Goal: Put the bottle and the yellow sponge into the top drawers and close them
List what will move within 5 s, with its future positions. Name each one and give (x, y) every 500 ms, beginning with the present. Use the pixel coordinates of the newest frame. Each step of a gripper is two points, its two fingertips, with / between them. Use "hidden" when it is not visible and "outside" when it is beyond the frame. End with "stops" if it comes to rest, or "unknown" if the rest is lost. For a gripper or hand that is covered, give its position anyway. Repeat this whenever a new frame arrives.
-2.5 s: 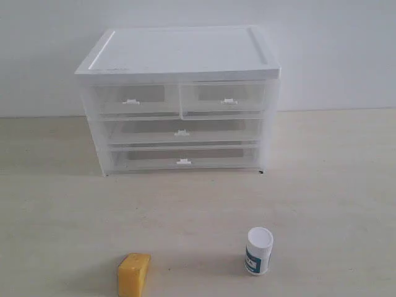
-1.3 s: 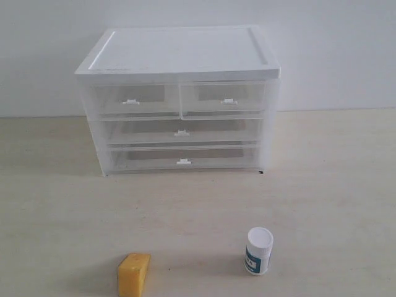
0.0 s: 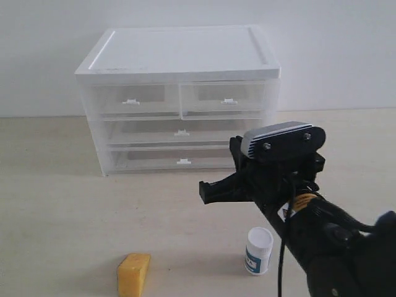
small clear plastic drawer: (224, 98) (224, 98) (224, 98) (224, 98) (224, 98) (226, 103) (231, 112) (232, 119) (233, 124) (234, 128) (236, 128)
robot's right gripper: (236, 142)/(236, 142) (206, 123)/(230, 119) (221, 105)/(245, 105) (213, 103)/(238, 101) (220, 103)/(236, 101) (219, 108)/(235, 107) (223, 128)/(240, 126) (219, 156)/(238, 153) (223, 162)/(242, 159) (219, 158)/(257, 153) (215, 172)/(256, 164)

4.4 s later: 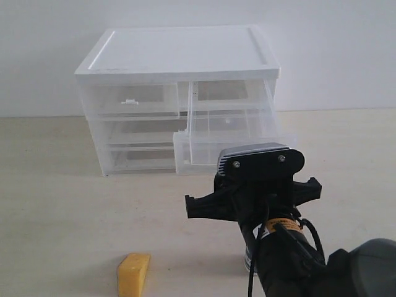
white bottle with teal label: (259, 251) hidden hidden hidden hidden (259, 251) (259, 251) (259, 251) (253, 233) (240, 197) (235, 139)
robot's right gripper: (222, 163)/(250, 158) (221, 159)/(262, 153) (213, 240)/(250, 220) (218, 238)/(253, 212) (269, 192)/(304, 179) (270, 184)/(300, 183) (279, 256)/(312, 241) (247, 247)/(282, 230) (244, 247)/(266, 236) (234, 207)/(255, 195) (231, 98)/(243, 110)

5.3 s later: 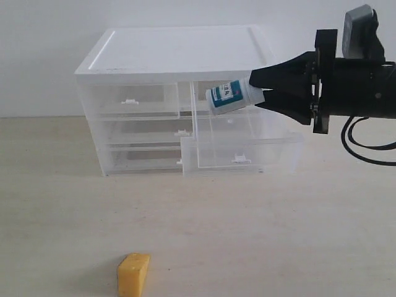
white bottle with teal label: (235, 96) (238, 79) (230, 133) (230, 135) (230, 137) (231, 140) (237, 142) (243, 144) (246, 138) (245, 121) (241, 110)
small clear plastic drawer: (238, 129) (238, 129) (238, 129) (238, 129) (238, 129) (238, 129) (238, 129) (238, 129) (238, 125) (234, 116) (229, 107)
robot's right gripper: (250, 77)/(255, 95) (252, 60)/(256, 79) (250, 64)/(260, 94) (244, 81)/(245, 82) (203, 147)/(203, 147) (225, 130)/(225, 130) (244, 125)/(244, 125) (246, 168)/(246, 167) (251, 152)/(251, 152) (253, 124)/(253, 124) (249, 99)/(249, 99)

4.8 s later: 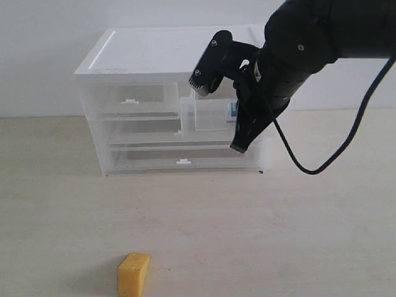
white bottle with teal label: (241, 110) hidden hidden hidden hidden (238, 92) stops
small clear plastic drawer: (231, 110) (226, 103) (224, 98) stops
robot's left gripper: outside outside outside outside outside outside outside outside outside outside (14, 105)/(27, 100)
robot's right gripper: (250, 116)/(250, 116) (240, 100)/(240, 100) (243, 86)/(243, 86) (248, 88)/(248, 88) (292, 112)/(292, 112) (360, 126)/(360, 126) (385, 170)/(385, 170) outside outside stops

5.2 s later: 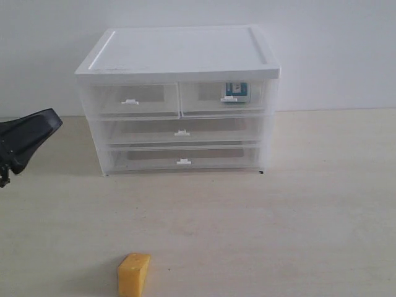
robot's left gripper: (40, 122)/(57, 114) (85, 143)/(95, 126) (108, 123)/(109, 112) (123, 112)/(123, 99) (127, 109)/(125, 84) (135, 110)/(133, 86) (129, 104)/(129, 102) (126, 117)/(126, 113) (127, 108)/(126, 95) (127, 103)/(127, 100) (130, 110)/(130, 108)

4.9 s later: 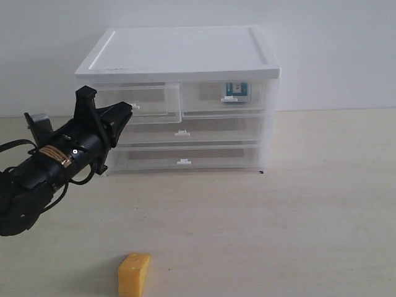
small clear plastic drawer: (132, 104) (130, 112) (128, 119) (126, 127) (127, 133) (127, 139) stops
robot's left gripper: (129, 109)/(129, 106) (127, 119)/(127, 117) (124, 134)/(124, 131) (119, 157)/(120, 154) (116, 166)/(117, 164) (123, 185)/(130, 159) (151, 209)/(155, 203) (182, 193)/(183, 194) (95, 126)/(97, 127) outside outside

